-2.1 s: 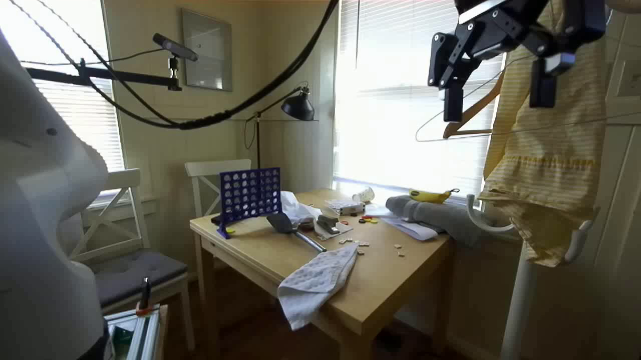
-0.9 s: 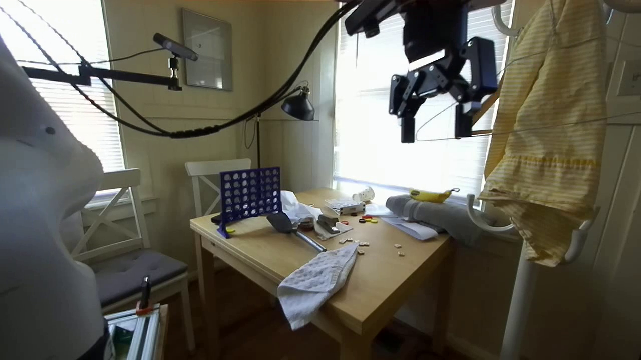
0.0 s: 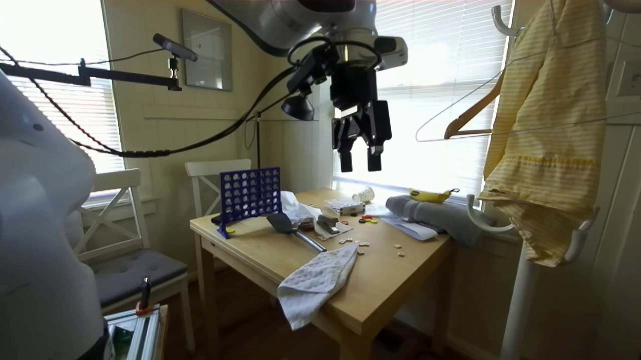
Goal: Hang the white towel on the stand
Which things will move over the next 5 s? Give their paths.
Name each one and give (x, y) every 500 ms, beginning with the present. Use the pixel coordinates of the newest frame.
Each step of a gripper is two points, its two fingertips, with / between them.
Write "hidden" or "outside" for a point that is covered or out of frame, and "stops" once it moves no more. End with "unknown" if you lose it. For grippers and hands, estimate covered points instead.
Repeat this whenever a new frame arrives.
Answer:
gripper: (376, 171)/(350, 172) (381, 176)/(351, 177) (351, 221)/(323, 215) (323, 246)/(299, 235) (327, 261)/(300, 247) (321, 282)/(294, 266) (325, 276)/(297, 261) (333, 276)/(303, 261) (335, 295)/(305, 277) (336, 295)/(306, 277) (331, 289)/(303, 272)

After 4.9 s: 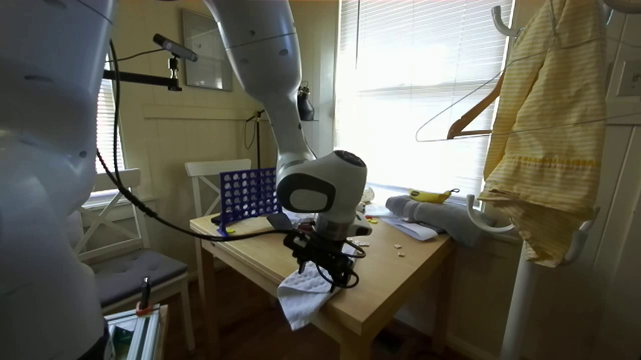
white towel: (317, 282) (317, 282) (315, 282) (310, 282) (306, 280) (306, 278) (320, 263) (338, 246) (349, 236) (359, 226) (372, 202)
gripper: (331, 289)/(303, 273) (333, 292)/(305, 274) (331, 291)/(304, 274) (326, 287)/(303, 273) (318, 285)/(310, 280) (315, 281)/(313, 280) (336, 238)/(335, 238) (359, 209)/(357, 209) (364, 199)/(362, 199) (367, 182)/(365, 182) (402, 110)/(400, 111)

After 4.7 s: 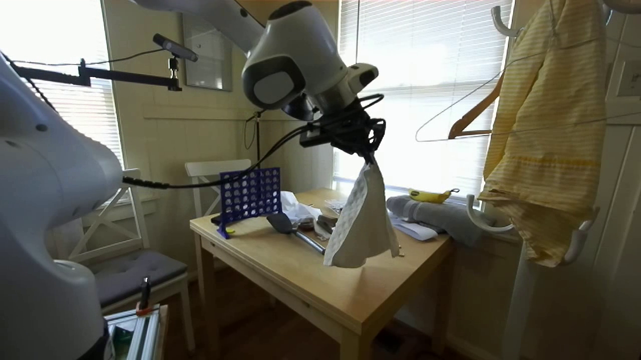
white towel: (363, 223) (377, 192) (390, 160) (413, 128) (449, 93) (459, 70) (468, 66) (463, 72) (476, 73) (485, 73) (494, 72)
gripper: (373, 162)/(371, 162) (416, 87)/(414, 88) (414, 89)/(412, 90) (428, 60)/(426, 61) (466, 7)/(464, 9) outside outside outside outside outside outside

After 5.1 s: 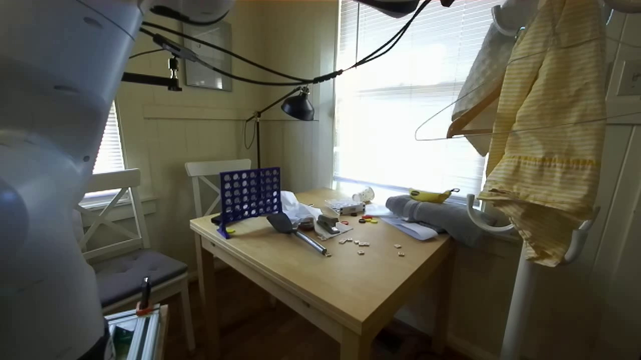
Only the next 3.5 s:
white towel: (495, 73) (502, 63) (508, 53) (510, 50) (507, 55) (504, 55) (504, 62) (504, 65)
gripper: outside outside outside outside (501, 39)/(499, 41) (485, 63)/(482, 66) (484, 69)/(459, 87) (469, 64)/(430, 91)

